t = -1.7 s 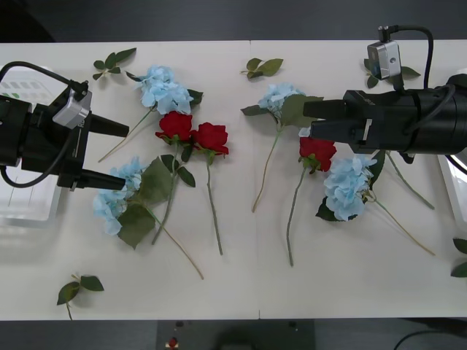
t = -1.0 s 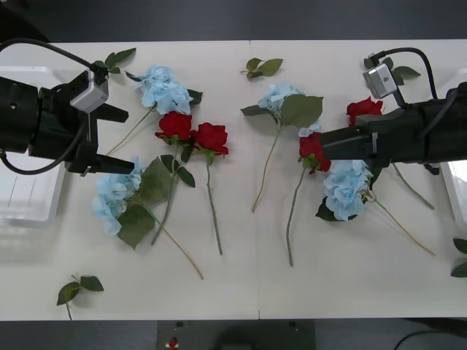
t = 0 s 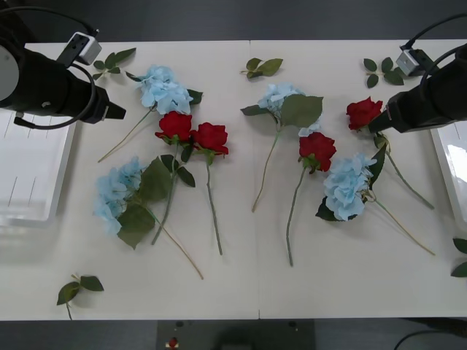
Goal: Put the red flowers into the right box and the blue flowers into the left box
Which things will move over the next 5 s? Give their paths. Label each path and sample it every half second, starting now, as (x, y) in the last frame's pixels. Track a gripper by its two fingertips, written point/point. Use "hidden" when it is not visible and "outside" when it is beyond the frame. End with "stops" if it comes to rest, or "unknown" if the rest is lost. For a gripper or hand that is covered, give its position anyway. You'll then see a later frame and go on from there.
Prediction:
red rose: (379, 137) (379, 137) (379, 137) (379, 137) (377, 139) (379, 131) (384, 117) hidden hidden (462, 113) (462, 119)
robot's left gripper: (121, 112)/(86, 97) (121, 113)/(87, 100) (145, 119)/(112, 106) (146, 129)/(114, 117) (156, 135)/(124, 124) (158, 135)/(126, 124) (149, 134)/(130, 127) (138, 130)/(138, 130) (149, 132)/(125, 122) (163, 139)/(131, 127) (159, 137)/(139, 130)
robot's right gripper: (373, 126)/(409, 121) (362, 136)/(397, 127) (351, 132)/(384, 123) (352, 139)/(385, 130) (362, 136)/(368, 133) (364, 133)/(365, 133) (415, 91)/(415, 90) outside outside outside outside

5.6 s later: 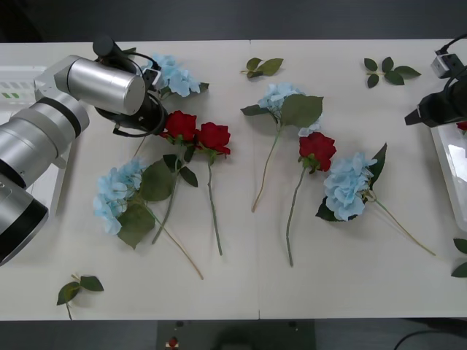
blue hydrangea: (168, 87) (149, 48) (84, 42) (38, 73) (26, 101) (23, 114) (22, 122) stops
blue hydrangea: (359, 191) (359, 191) (359, 191) (359, 191) (359, 191) (360, 188) (362, 179) (367, 153) (365, 125) (338, 85) (310, 51)
red rose: (310, 175) (310, 175) (310, 175) (310, 175) (310, 175) (310, 175) (309, 175) (300, 174) (294, 173) stops
robot's left gripper: (153, 123)/(153, 123) (133, 81)/(132, 80) (65, 84)/(64, 84) (20, 124)/(20, 124) (0, 154)/outside (8, 162)/outside (39, 158)/(4, 145) (84, 157)/(45, 153) (131, 199)/(88, 199) (167, 204)/(126, 207) (189, 191)/(152, 182)
robot's right gripper: (411, 120)/(450, 113) (394, 151)/(427, 134) (394, 180)/(425, 161) (380, 214)/(407, 192) (371, 208)/(398, 187) (369, 210)/(387, 193) (376, 195)/(377, 195) (376, 181)/(376, 181) (373, 143)/(374, 143) (341, 117)/(341, 117) (295, 85)/(295, 85)

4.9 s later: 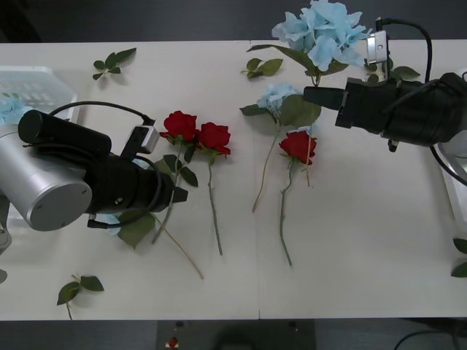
blue hydrangea: (316, 52) (286, 46) (256, 40) (245, 37) (246, 35) (248, 33) (226, 32) (123, 37) (36, 43) (18, 61) (16, 82)
robot's left gripper: (184, 194)/(146, 186) (210, 203)/(181, 181) (229, 197)/(209, 170) (240, 176)/(222, 156) (230, 165)/(230, 165) (230, 164)/(230, 164) (195, 138)/(195, 138) (86, 140)/(86, 140) outside outside outside
robot's right gripper: (302, 90)/(302, 90) (256, 81)/(256, 81) (219, 71)/(219, 71) (219, 64)/(219, 64) (218, 65)/(218, 65) (216, 66)/(219, 66) (210, 72)/(218, 68) (240, 120)/(250, 114) (288, 150)/(310, 150) (287, 158)/(325, 164) (267, 159)/(305, 171)

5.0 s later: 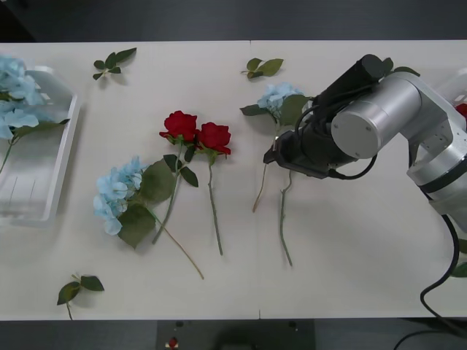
blue hydrangea: (16, 82) (17, 85) (18, 89) stops
red rose: (294, 173) (294, 173) (294, 173) (294, 173) (294, 173) (288, 172) (282, 169) (313, 151) (369, 126) (427, 103) (464, 79)
blue hydrangea: (136, 203) (136, 203) (136, 203) (136, 203) (136, 203) (136, 203) (136, 203) (136, 203) (137, 202) (140, 198) (137, 174)
blue hydrangea: (285, 120) (285, 120) (285, 120) (285, 120) (285, 120) (283, 120) (281, 119) (289, 115) (298, 112) stops
robot's left gripper: outside outside (45, 172)/(0, 163) (120, 193)/(73, 191) (159, 216)/(113, 226) (176, 231)/(134, 242) (191, 225)/(152, 238) (184, 225)/(164, 232) (181, 227)/(162, 234) (171, 230)/(171, 231) (159, 212)/(159, 212)
robot's right gripper: (267, 159)/(305, 171) (268, 164)/(304, 175) (267, 168)/(303, 178) (267, 166)/(300, 176) (272, 174)/(295, 180) (280, 173)/(288, 175) (276, 174)/(276, 174) (303, 152)/(304, 152) (364, 131)/(364, 131) (435, 103)/(435, 103) outside

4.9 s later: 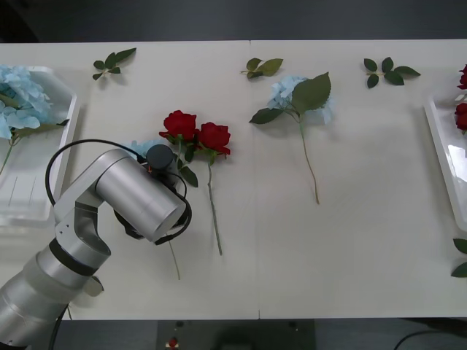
blue hydrangea: (147, 186) (93, 126) (42, 96) (20, 80) (9, 80) (7, 102) (8, 107) (8, 106) (8, 106) hidden (8, 106)
robot's left gripper: (164, 220)/(163, 221) (93, 176)/(93, 176) (37, 150)/(36, 150) outside outside outside outside (31, 134)/(1, 123) (100, 136)/(68, 127) (148, 150)/(112, 148) (176, 176)/(138, 175)
robot's right gripper: outside outside outside outside (465, 128)/outside (393, 127)/(425, 133) (351, 109)/(383, 120) (299, 126)/(337, 126) (273, 130)/(308, 129) (276, 137)/(308, 136) (289, 138)/(299, 137)

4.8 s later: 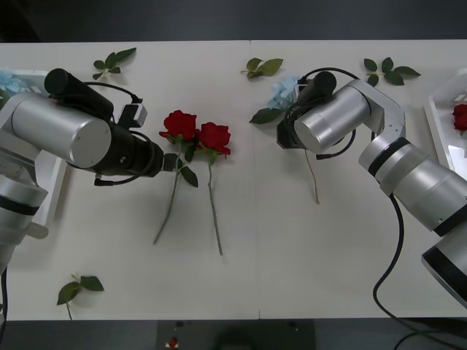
blue hydrangea: (299, 112) (296, 112) (306, 101) (323, 55) (321, 34) (328, 41) (328, 50) (332, 71) (339, 93) (341, 114) (343, 134)
red rose with leaves: (178, 157) (178, 157) (178, 157) (176, 154) (180, 145) (169, 127) (168, 111) (186, 97) (206, 86) (225, 74) (244, 63)
robot's left gripper: (169, 166)/(132, 165) (187, 181)/(149, 179) (195, 173)/(162, 171) (189, 175)/(173, 173) (182, 163)/(182, 163) (169, 151)/(168, 150) (164, 139)/(163, 139) (185, 135)/(184, 135) (207, 128)/(207, 128) (233, 108)/(233, 108) (254, 96)/(254, 96)
robot's right gripper: (284, 138)/(304, 137) (295, 138)/(295, 138) (299, 127)/(300, 127) (320, 85)/(320, 85) (312, 65)/(312, 65) (313, 75)/(314, 75) (314, 79)/(314, 79) (322, 108)/(322, 108) (336, 126)/(336, 126) (348, 140)/(360, 141) (351, 147)/(367, 145)

